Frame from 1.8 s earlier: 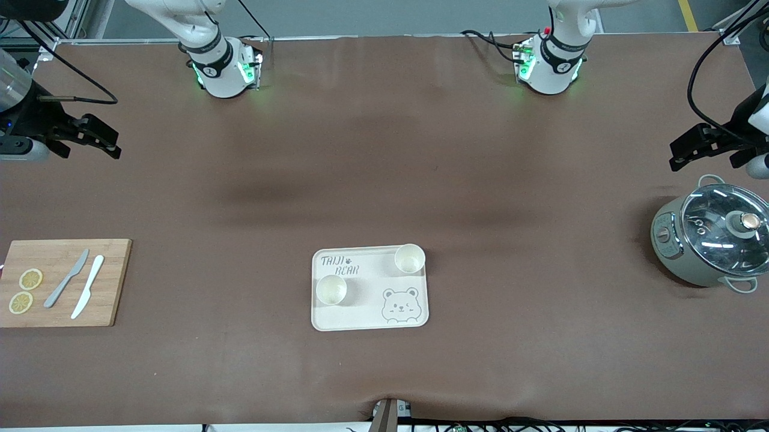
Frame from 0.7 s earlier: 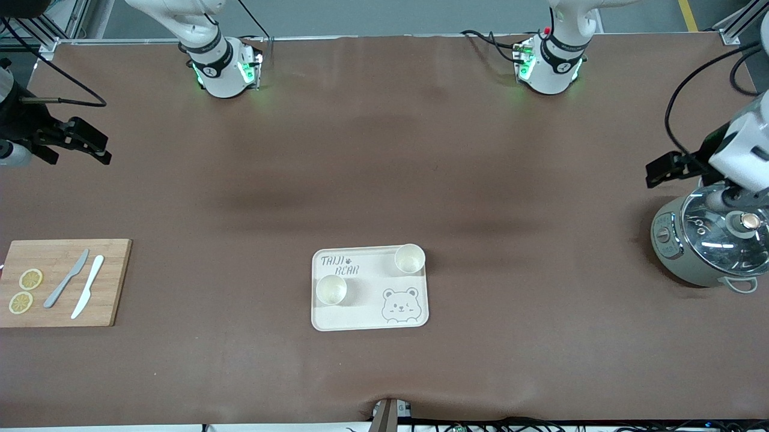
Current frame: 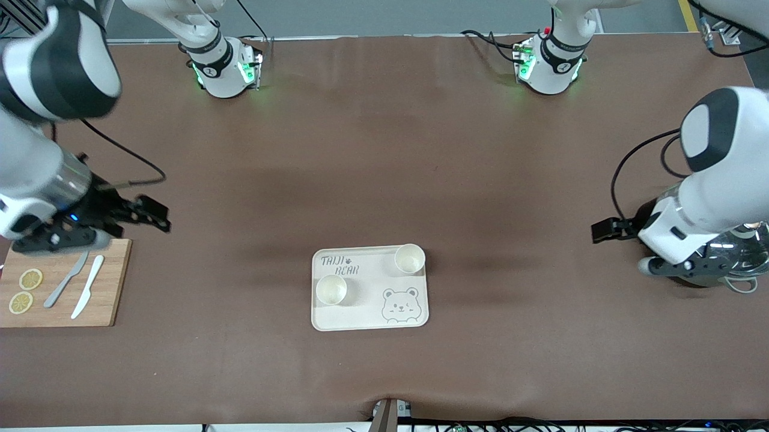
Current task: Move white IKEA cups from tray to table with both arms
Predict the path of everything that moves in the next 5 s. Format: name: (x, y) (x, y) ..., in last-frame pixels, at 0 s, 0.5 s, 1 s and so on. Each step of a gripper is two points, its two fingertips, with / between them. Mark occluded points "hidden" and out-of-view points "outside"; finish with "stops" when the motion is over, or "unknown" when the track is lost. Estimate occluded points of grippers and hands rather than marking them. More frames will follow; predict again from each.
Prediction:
white cup: (332, 289) (332, 289) (332, 289) (332, 289) (332, 289) (332, 289) (332, 289) (332, 289) (334, 289) (328, 286) (276, 291)
white cup: (410, 258) (410, 258) (410, 258) (410, 258) (410, 258) (410, 258) (411, 258) (412, 258) (419, 264) (451, 269) (493, 277)
robot's left gripper: (594, 239)/(636, 238) (527, 256)/(565, 252) (474, 263)/(510, 255) (436, 255)/(470, 248) (420, 252)/(453, 246) (418, 254)/(449, 249) (427, 253)/(437, 252) (426, 253)/(427, 253) (434, 261)/(435, 261) (468, 266)/(470, 266) (506, 280)/(507, 279)
robot's right gripper: (126, 236)/(170, 232) (188, 272)/(227, 272) (252, 271)/(287, 275) (282, 280)/(315, 283) (291, 282)/(323, 284) (300, 284)/(331, 287) (304, 284)/(335, 287) (311, 284)/(338, 287) (320, 287)/(331, 288) (329, 286)/(330, 286) (308, 294)/(310, 294)

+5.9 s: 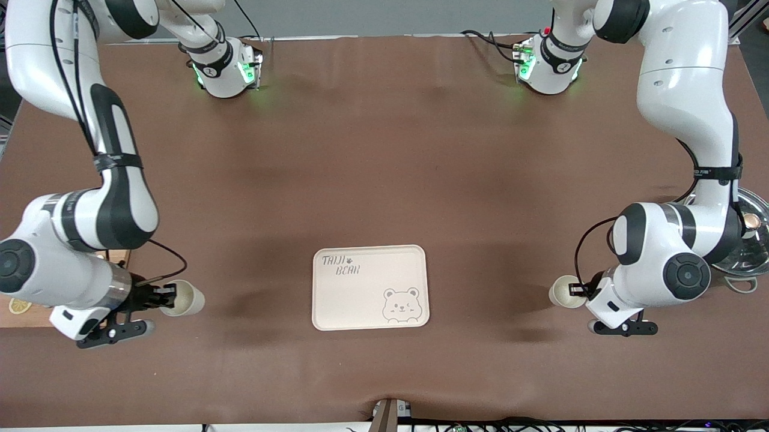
robot's left gripper: (582, 288)/(584, 288) (574, 284)/(576, 284) (568, 284)/(581, 284) (570, 291)/(606, 292) (599, 281)/(639, 281) (622, 250)/(666, 249) (643, 211)/(693, 209) (657, 187)/(709, 185) stops
robot's right gripper: (170, 304)/(172, 304) (154, 308)/(155, 307) (160, 314)/(161, 313) (167, 316)/(168, 315) (170, 319)/(172, 318) (165, 322)/(177, 316) (145, 326)/(177, 310) (90, 297)/(127, 281) (16, 170)/(65, 158) (44, 133)/(90, 130) (42, 134)/(91, 133)

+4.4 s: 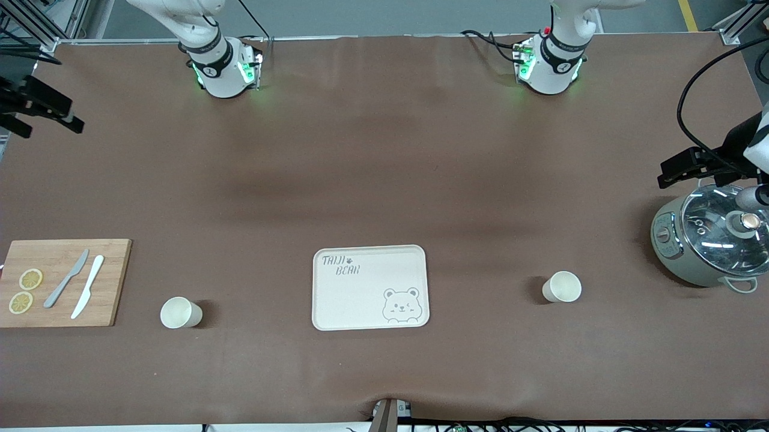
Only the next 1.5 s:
robot's right gripper: (33, 134)/(81, 129) (38, 133)/(86, 133) (56, 129)/(107, 127) (48, 127)/(99, 126)

